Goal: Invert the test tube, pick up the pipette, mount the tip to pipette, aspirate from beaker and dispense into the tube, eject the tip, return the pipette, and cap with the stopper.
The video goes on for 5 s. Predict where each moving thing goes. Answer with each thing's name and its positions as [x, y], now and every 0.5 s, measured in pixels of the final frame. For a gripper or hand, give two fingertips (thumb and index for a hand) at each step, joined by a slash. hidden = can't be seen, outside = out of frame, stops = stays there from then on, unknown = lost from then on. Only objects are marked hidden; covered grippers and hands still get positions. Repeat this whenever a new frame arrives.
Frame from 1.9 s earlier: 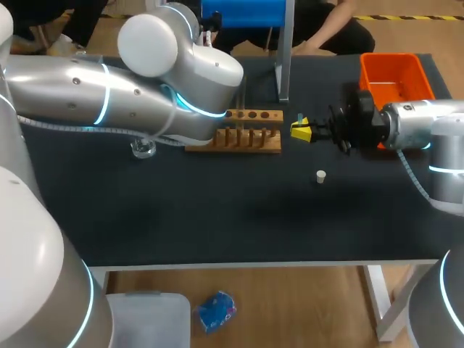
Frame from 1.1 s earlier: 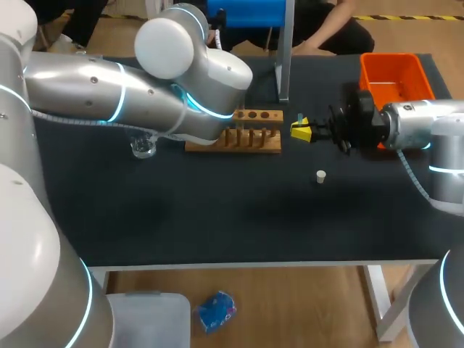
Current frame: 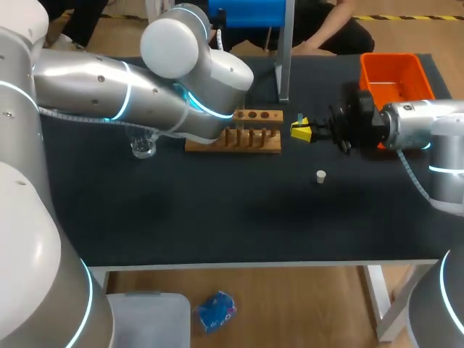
human hand on the left: outside outside outside outside outside outside outside [212, 38]/[205, 45] [212, 38]/[204, 46] [220, 43]/[210, 51] [237, 49]/[228, 56]
robot's left gripper: [184, 10]/[217, 11] [184, 9]/[217, 10] [184, 10]/[217, 11] [185, 10]/[216, 11] [196, 11]/[205, 12] [195, 10]/[204, 11] outside outside outside outside outside/[203, 2]

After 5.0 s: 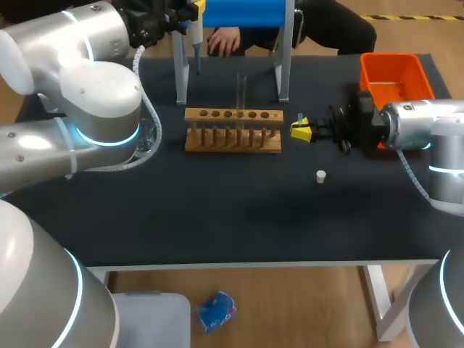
white and blue pipette: [196, 27] [221, 28] [234, 41] [242, 41] [254, 52] [259, 58] stops
translucent blue pipette tip: [299, 125] [299, 125] [299, 125] [299, 125] [299, 125] [299, 125] [291, 125] [276, 131] [268, 130] [261, 123] [257, 123]
human hand on the left: [237, 49]/[228, 56] [261, 52]/[254, 57] [268, 52]/[263, 57] [260, 49]/[255, 55] outside outside outside outside outside outside outside
human hand on the right: outside outside outside outside outside [294, 40]/[296, 47] [293, 48]/[294, 53] stops
robot's left gripper: outside/[203, 2] outside/[232, 6] [237, 17]/[240, 23] [256, 18]/[258, 25] [269, 33]/[269, 41] [269, 38]/[269, 46] stops
robot's right gripper: [289, 131]/[289, 130] [289, 131]/[289, 130] [289, 131]/[289, 130] [289, 131]/[289, 130] [289, 131]/[289, 130] [289, 131]/[289, 130] [284, 130]/[283, 129] [266, 138]/[266, 137] [259, 137]/[259, 135] [252, 129]/[252, 128] [248, 129]/[247, 127]

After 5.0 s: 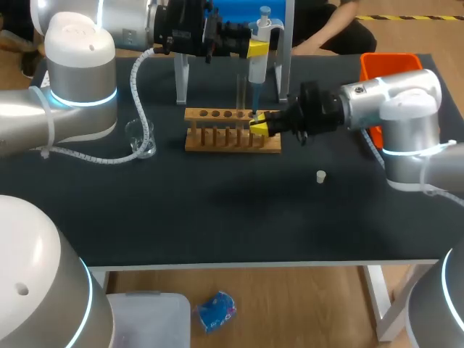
human hand on the right: [292, 50]/[294, 55] [292, 50]/[294, 55] [292, 49]/[294, 55] [292, 47]/[294, 54] [292, 46]/[294, 54] [292, 46]/[294, 54] [310, 32]/[312, 40] [336, 12]/[346, 18] [337, 16]/[355, 16] stops
robot's right gripper: [248, 129]/[247, 127] [247, 129]/[246, 127] [246, 129]/[245, 127] [246, 126]/[246, 125] [246, 126]/[246, 124] [246, 126]/[246, 124] [247, 124]/[246, 122] [245, 124]/[245, 122] [245, 126]/[246, 123] [247, 138]/[248, 114] [268, 144]/[266, 116]

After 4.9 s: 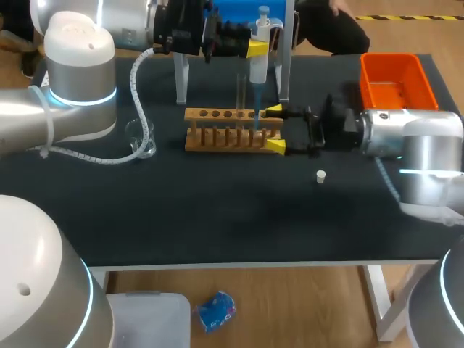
white and blue pipette: [259, 58] [259, 58] [249, 58] [215, 59] [204, 58] [184, 54] [162, 59] [147, 67] [141, 69] stops
translucent blue pipette tip: [256, 122] [256, 122] [245, 122] [212, 121] [202, 118] [183, 109] [164, 114] [152, 121] [147, 123] stops
human hand on the right: [336, 15]/[352, 17] outside [336, 3]/[344, 9] [343, 2]/[348, 9] [344, 3]/[349, 9] [341, 2]/[346, 8] [341, 2]/[347, 7] [338, 0]/[343, 5] stops
robot's left gripper: [269, 37]/[269, 45] [269, 37]/[269, 45] [264, 36]/[264, 44] [220, 38]/[220, 46] [217, 39]/[217, 47] [194, 33]/[191, 42] [170, 42]/[165, 50] [154, 50]/[149, 58] [147, 51]/[142, 59] stops
robot's right gripper: [263, 142]/[261, 114] [279, 150]/[275, 121] [279, 150]/[275, 121] [279, 150]/[275, 121] [279, 150]/[275, 121] [279, 150]/[275, 121] [279, 150]/[275, 121] [279, 150]/[275, 121] [279, 150]/[275, 121] [273, 154]/[270, 125] [234, 154]/[234, 125]

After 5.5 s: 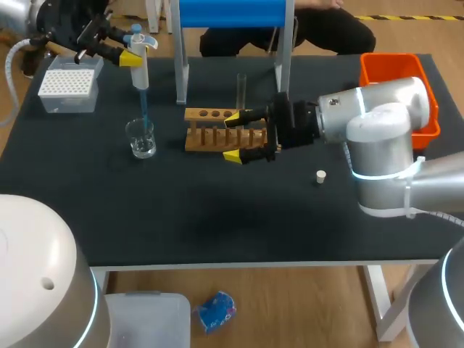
white and blue pipette: [140, 70] [140, 70] [140, 70] [140, 70] [140, 70] [139, 70] [133, 70] [132, 72] [133, 75] [134, 80] [135, 85]
translucent blue pipette tip: [146, 123] [146, 123] [146, 123] [146, 123] [146, 123] [145, 123] [140, 124] [140, 127] [141, 130] [143, 133] [144, 137]
robot's left gripper: [147, 52]/[143, 60] [147, 52]/[143, 60] [147, 52]/[143, 60] [147, 52]/[143, 60] [147, 52]/[143, 60] [147, 51]/[143, 59] [140, 51]/[135, 59] [137, 54]/[133, 62] [139, 58]/[135, 66] [139, 63]/[135, 70] [140, 68]/[136, 75]
robot's right gripper: [222, 155]/[222, 127] [218, 154]/[220, 125] [200, 156]/[203, 128] [187, 158]/[192, 130] stops

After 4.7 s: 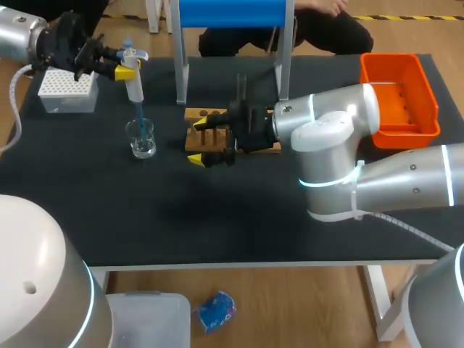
human hand on the right: [341, 3]/[346, 9] [341, 7]/[344, 15] [341, 5]/[344, 13] [340, 7]/[344, 13] [340, 8]/[344, 15] outside outside outside outside [339, 8]/[339, 16] [340, 9]/[341, 17]
robot's right gripper: [187, 159]/[191, 130] [187, 159]/[191, 130] [187, 159]/[191, 130] [181, 132]/[189, 104] [176, 110]/[185, 82] [170, 99]/[179, 69] [163, 75]/[171, 52] [156, 53]/[157, 52] [138, 38]/[138, 38] [124, 34]/[124, 34] [119, 39]/[119, 39]

